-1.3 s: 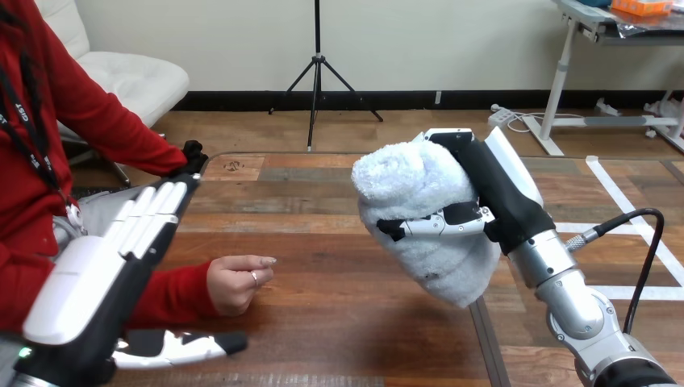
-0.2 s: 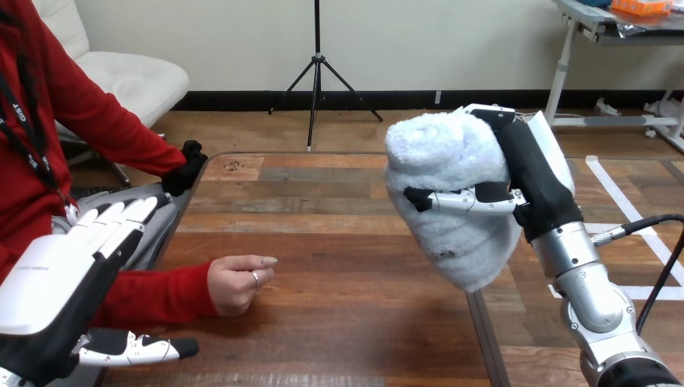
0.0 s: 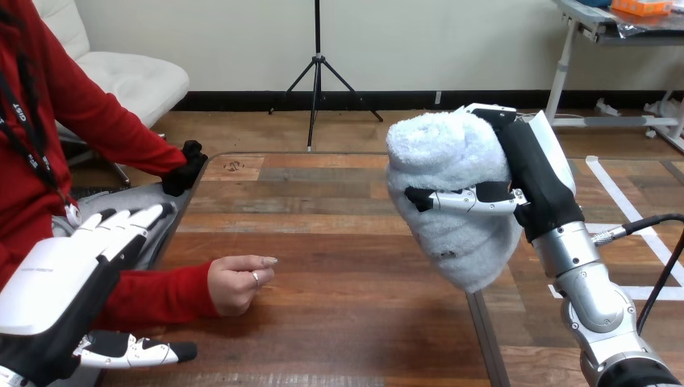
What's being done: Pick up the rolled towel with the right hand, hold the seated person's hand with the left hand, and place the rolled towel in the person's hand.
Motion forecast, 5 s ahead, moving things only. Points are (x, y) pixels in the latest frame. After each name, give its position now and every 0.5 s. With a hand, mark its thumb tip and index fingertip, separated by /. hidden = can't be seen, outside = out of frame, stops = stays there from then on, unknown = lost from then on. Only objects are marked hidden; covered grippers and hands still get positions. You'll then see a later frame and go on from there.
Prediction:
rolled white towel: (455, 196) (454, 195) (452, 193) (451, 192) (446, 184) (440, 176) (434, 184) (436, 187) (441, 185) (447, 184) (451, 188)
left robot hand: (196, 351)/(173, 207) (192, 350)/(177, 216) (189, 350)/(181, 224) (186, 350)/(185, 233) (188, 345)/(191, 236) (190, 340)/(198, 238) (193, 336)/(202, 247) (190, 337)/(202, 259) (191, 338)/(202, 269) (195, 335)/(204, 273) (200, 339)/(207, 282)
right robot hand: (405, 193)/(437, 127) (404, 193)/(435, 126) (403, 192)/(434, 124) (402, 191)/(432, 123) (397, 188)/(427, 116) (392, 185)/(422, 109) (387, 196)/(417, 115) (390, 205)/(420, 120) (394, 206)/(427, 117) (403, 206)/(435, 113) (406, 213)/(442, 114)

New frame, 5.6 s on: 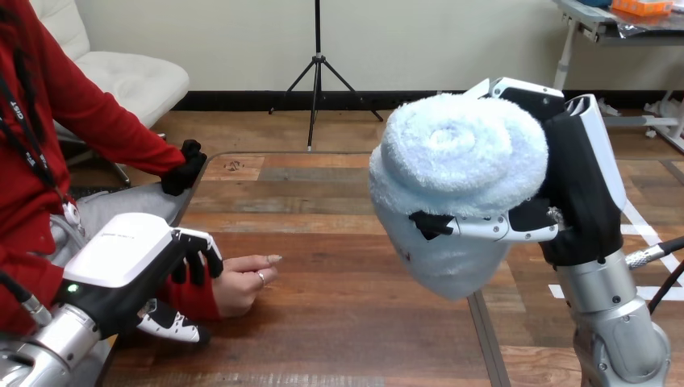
rolled white towel: (455, 188) (456, 186) (460, 185) (462, 185) (463, 185) (460, 187) (458, 191) (458, 198) (458, 205) stops
left robot hand: (208, 337)/(217, 276) (206, 328)/(218, 254) (201, 324)/(215, 232) (203, 324)/(208, 220) (199, 339)/(197, 234) (200, 334)/(197, 231) (202, 329)/(199, 229) (206, 321)/(207, 228) (211, 313)/(214, 228) stops
right robot hand: (409, 217)/(449, 111) (410, 215)/(451, 109) (413, 213)/(453, 108) (415, 212)/(455, 108) (417, 211)/(457, 108) (415, 213)/(454, 110) (414, 216)/(452, 114) (414, 223)/(452, 120) (414, 230)/(452, 127) stops
person's bare hand (right in image): (280, 259)/(276, 273) (280, 258)/(276, 272) (280, 258)/(276, 272) (285, 262)/(279, 276) (294, 270)/(285, 283) (300, 282)/(289, 284) (307, 288)/(293, 280) (313, 269)/(299, 260) (318, 250)/(304, 240) (319, 236)/(305, 226) (318, 224)/(302, 216)

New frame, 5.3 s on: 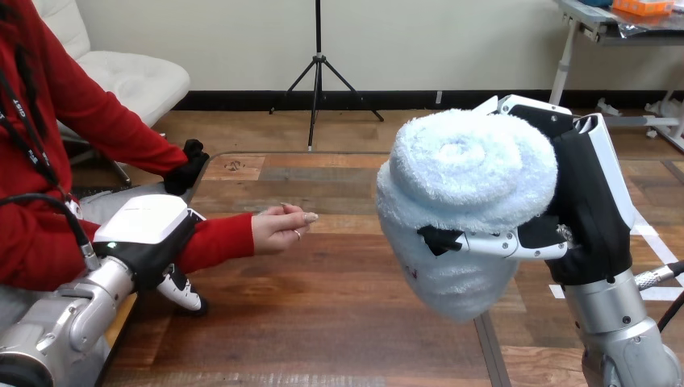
rolled white towel: (463, 207) (463, 208) (458, 210) (448, 206) (438, 203) (428, 197) (416, 189) (396, 186) (390, 202) (391, 229) (393, 258)
left robot hand: (206, 309)/(208, 227) (207, 309)/(208, 227) (208, 308)/(207, 232) (211, 309)/(210, 234) (213, 310)/(213, 236) (218, 309)/(217, 237) (224, 305)/(222, 235) (228, 304)/(226, 234) (230, 304)/(228, 234) (233, 301)/(230, 232) (237, 295)/(234, 223)
right robot hand: (418, 232)/(456, 128) (417, 232)/(456, 128) (415, 230)/(451, 132) (406, 223)/(440, 129) (397, 216)/(429, 127) (388, 206)/(417, 122) (376, 191)/(403, 114) (357, 182)/(384, 109) (350, 192)/(377, 126) (350, 212)/(377, 155) (351, 235)/(378, 184)
person's bare hand (right in image): (316, 217)/(300, 210) (313, 221)/(299, 215) (312, 237)/(305, 249) (314, 242)/(307, 254) (315, 247)/(309, 260) (319, 249)/(312, 262) (324, 247)/(319, 260) (328, 245)/(323, 259) (332, 242)/(334, 265) (329, 226)/(349, 293) (328, 205)/(356, 297)

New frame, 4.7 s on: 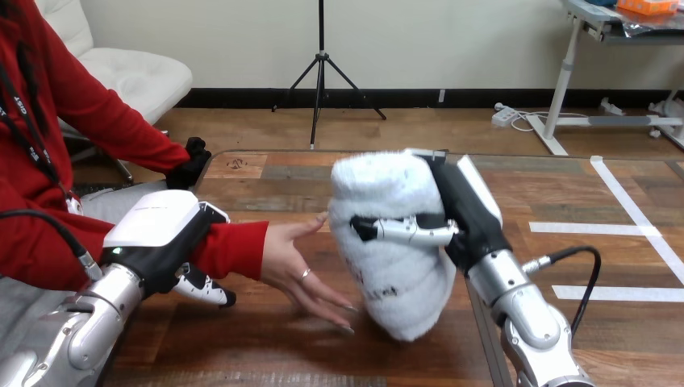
rolled white towel: (392, 243) (394, 258) (394, 256) (391, 250) (386, 249) (379, 252) (373, 252) (367, 253) stops
left robot hand: (234, 299)/(231, 230) (241, 292)/(237, 219) (252, 281)/(245, 206) (261, 270)/(253, 194) (265, 267)/(256, 189) (266, 268)/(257, 191) (266, 270)/(256, 194) stops
right robot hand: (351, 222)/(378, 169) (351, 235)/(378, 185) (349, 233)/(377, 184) (346, 230)/(373, 178) (341, 230)/(368, 178) (334, 231)/(361, 180) (327, 233)/(355, 181) (321, 234)/(349, 182) stops
person's bare hand (right in image): (326, 216)/(356, 310) (330, 201)/(358, 286) (334, 192)/(366, 252) (336, 183)/(388, 214) (336, 179)/(406, 194) (332, 182)/(402, 195) (326, 183)/(394, 193) (321, 184)/(386, 191) stops

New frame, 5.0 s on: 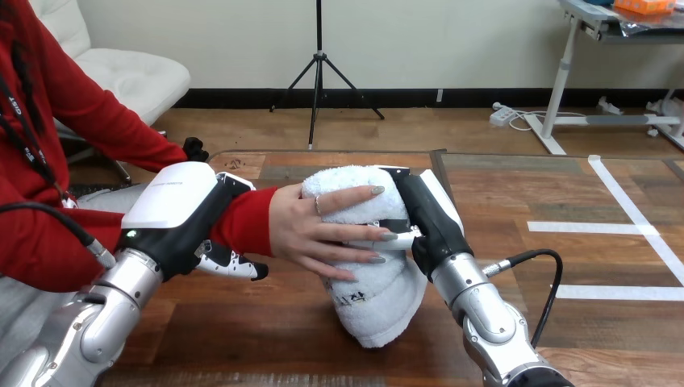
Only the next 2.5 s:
rolled white towel: (366, 253) (361, 254) (346, 257) (334, 250) stops
left robot hand: (267, 272)/(258, 199) (270, 270)/(263, 196) (283, 269)/(276, 189) (297, 263)/(286, 167) (304, 257)/(288, 144) (308, 253)/(290, 128)
right robot hand: (320, 234)/(347, 182) (320, 234)/(348, 181) (325, 237)/(346, 179) (332, 213)/(342, 166) (340, 195)/(342, 156) (342, 191)/(344, 152)
person's bare hand (right in image): (320, 184)/(384, 189) (320, 182)/(384, 187) (317, 181)/(379, 190) (314, 175)/(380, 180) (309, 173)/(377, 175) (302, 174)/(368, 173)

